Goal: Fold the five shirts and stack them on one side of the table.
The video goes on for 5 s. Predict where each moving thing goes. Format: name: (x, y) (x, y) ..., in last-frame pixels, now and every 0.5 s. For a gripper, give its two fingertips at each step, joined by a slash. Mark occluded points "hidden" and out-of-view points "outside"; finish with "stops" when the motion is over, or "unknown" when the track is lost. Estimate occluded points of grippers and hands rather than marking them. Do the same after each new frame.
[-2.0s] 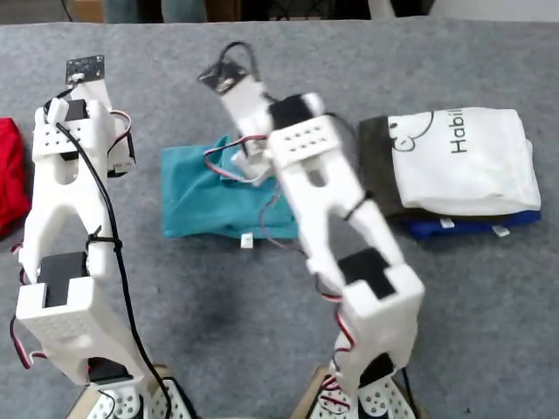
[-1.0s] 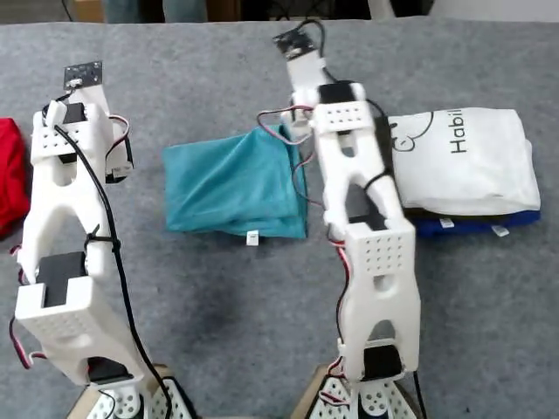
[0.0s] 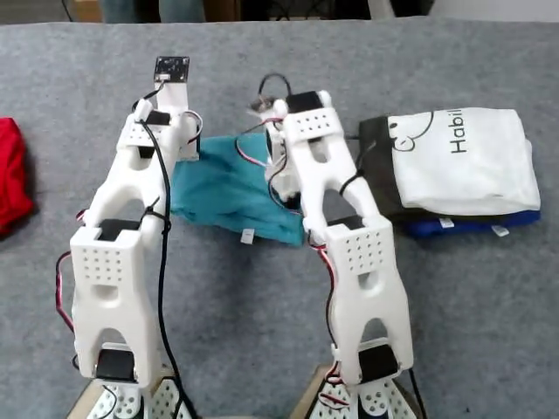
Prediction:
left gripper: (189, 162)/(181, 162) (186, 160)/(178, 160) (171, 175)/(163, 175) (182, 212)/(174, 211) (180, 179)/(172, 179) (179, 161)/(171, 161) (178, 168)/(170, 168) (167, 141)/(154, 141) (113, 127)/(93, 131) (47, 136)/(24, 146) (31, 148)/(7, 160)
right gripper: (291, 208)/(299, 206) (305, 188)/(313, 186) (293, 142)/(300, 140) (284, 159)/(292, 156) (294, 146)/(302, 143) (298, 164)/(306, 161) (293, 230)/(301, 227) (308, 179)/(318, 177) (296, 179)/(305, 166) (264, 214)/(272, 184) (262, 213)/(272, 178)

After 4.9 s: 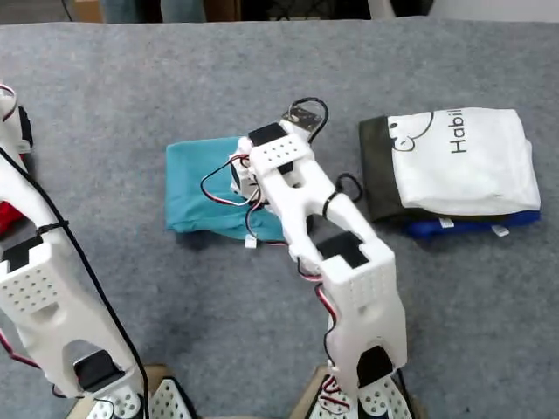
teal shirt: (237, 188) (237, 188) (238, 187) (239, 187) (240, 187) (238, 187) (243, 185) (250, 183) (250, 182) stops
left gripper: (31, 148)/(7, 160) (31, 148)/(7, 160) (101, 140)/(73, 148) (197, 149)/(167, 153) (209, 165)/(176, 169) (196, 167)/(163, 171) (195, 159)/(171, 163) (193, 147)/(183, 149) (195, 152)/(164, 157) (208, 166)/(171, 171) (203, 167)/(189, 170)
right gripper: (261, 215)/(272, 175) (266, 208)/(273, 188) (279, 204)/(283, 196) (279, 204)/(283, 196) (279, 204)/(283, 196) (279, 204)/(283, 196) (286, 198)/(291, 191) (299, 188)/(304, 181) (301, 185)/(306, 178) stops

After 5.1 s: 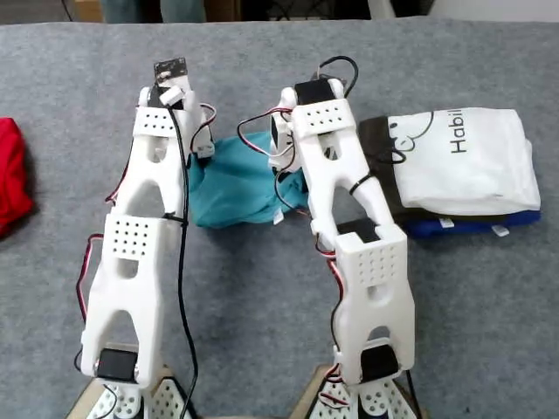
teal shirt: (254, 179) (268, 169) (315, 144) (397, 135) (472, 143) (474, 160) (475, 168) stops
left gripper: (202, 167)/(192, 169) (216, 155)/(207, 157) (260, 129)/(252, 130) (339, 118)/(332, 117) (407, 121)/(399, 117) (383, 125)/(366, 119) (327, 127)/(306, 119) outside outside outside outside
right gripper: (304, 182)/(309, 175) (317, 169)/(322, 162) (367, 141)/(374, 135) (455, 134)/(462, 130) (534, 146)/(541, 143) (529, 167)/(537, 163) (526, 176)/(537, 168) (525, 172)/(542, 160) (524, 168)/(546, 151) (505, 169)/(536, 159) (478, 133)/(508, 127)

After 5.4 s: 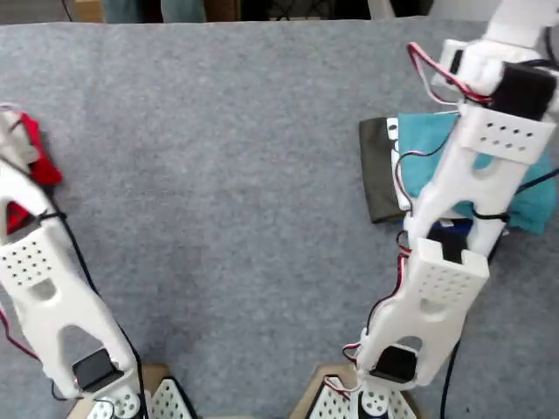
red shirt: (19, 172) (98, 192) (162, 223) (162, 223) (162, 223) (162, 223) (162, 223) (163, 223) (164, 223) (183, 205) (193, 196)
left gripper: (26, 163)/(18, 168) (211, 212)/(203, 215) (249, 257)/(220, 265) (125, 209)/(90, 242) (68, 223)/(34, 254) (72, 227)/(38, 255) (73, 228)/(39, 256) (73, 229)/(39, 256) (74, 230)/(39, 256) (51, 226)/(19, 255) (61, 182)/(30, 215)
right gripper: (455, 96)/(484, 94) (415, 81)/(444, 79) (386, 100)/(415, 97) (283, 136)/(311, 127) (218, 191)/(240, 170) (232, 199)/(250, 177) (235, 201)/(246, 189) (238, 202)/(246, 193) (242, 202)/(248, 196) (278, 155)/(285, 151) (295, 141)/(303, 139)

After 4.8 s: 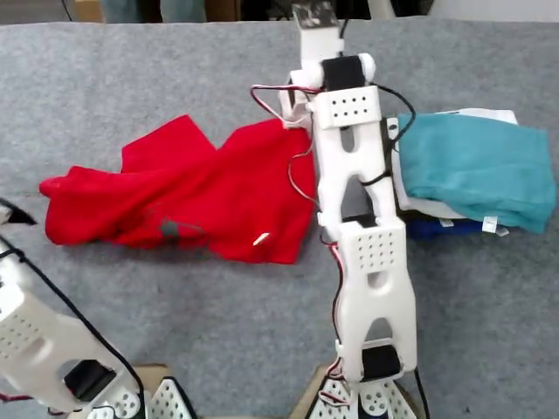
red shirt: (194, 194) (190, 200) (190, 200) (190, 201) (190, 201) (190, 198) (203, 183) (220, 165) (237, 148) (214, 184) (194, 215)
left gripper: (38, 223)/(7, 254) (97, 120)/(66, 157) (109, 154)/(77, 179) (100, 168)/(71, 189) (92, 182)/(84, 185) (87, 166)/(80, 170) (81, 158)/(74, 164) (75, 153)/(67, 160) (69, 148)/(61, 156) (106, 188)/(79, 205) (134, 226)/(91, 245)
right gripper: (300, 127)/(307, 124) (289, 163)/(297, 161) (285, 156)/(293, 154) (285, 156)/(293, 154) (285, 156)/(293, 154) (285, 155)/(293, 152) (306, 114)/(315, 111) (332, 63)/(343, 61) (358, 12)/(372, 10) (318, 76)/(338, 69) (289, 152)/(315, 141)

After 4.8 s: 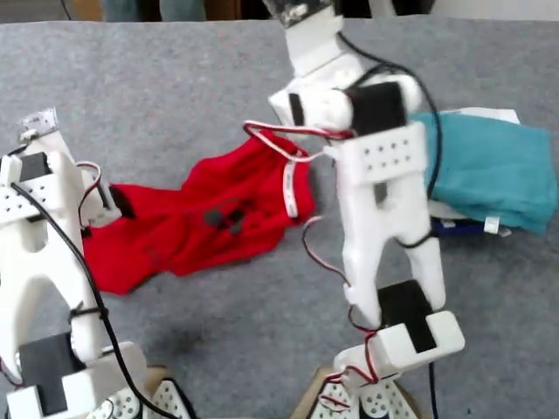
red shirt: (194, 215) (192, 216) (189, 218) (231, 252) (241, 259) (246, 255) (252, 250) (255, 247) (255, 248) (249, 236) (235, 214)
left gripper: (134, 218)/(94, 243) (112, 234)/(71, 256) (75, 247)/(38, 275) (71, 252)/(36, 279) (98, 203)/(60, 233) (125, 190)/(90, 215) (151, 190)/(119, 207) (165, 196)/(142, 204) (157, 200)/(146, 204) (148, 169)/(140, 172) (133, 130)/(126, 133)
right gripper: (285, 132)/(309, 120) (290, 184)/(310, 175) (292, 237)/(300, 232) (322, 296)/(330, 292) (342, 303)/(350, 298) (355, 285)/(363, 281) (367, 265)/(375, 261) (374, 252)/(382, 250) stops

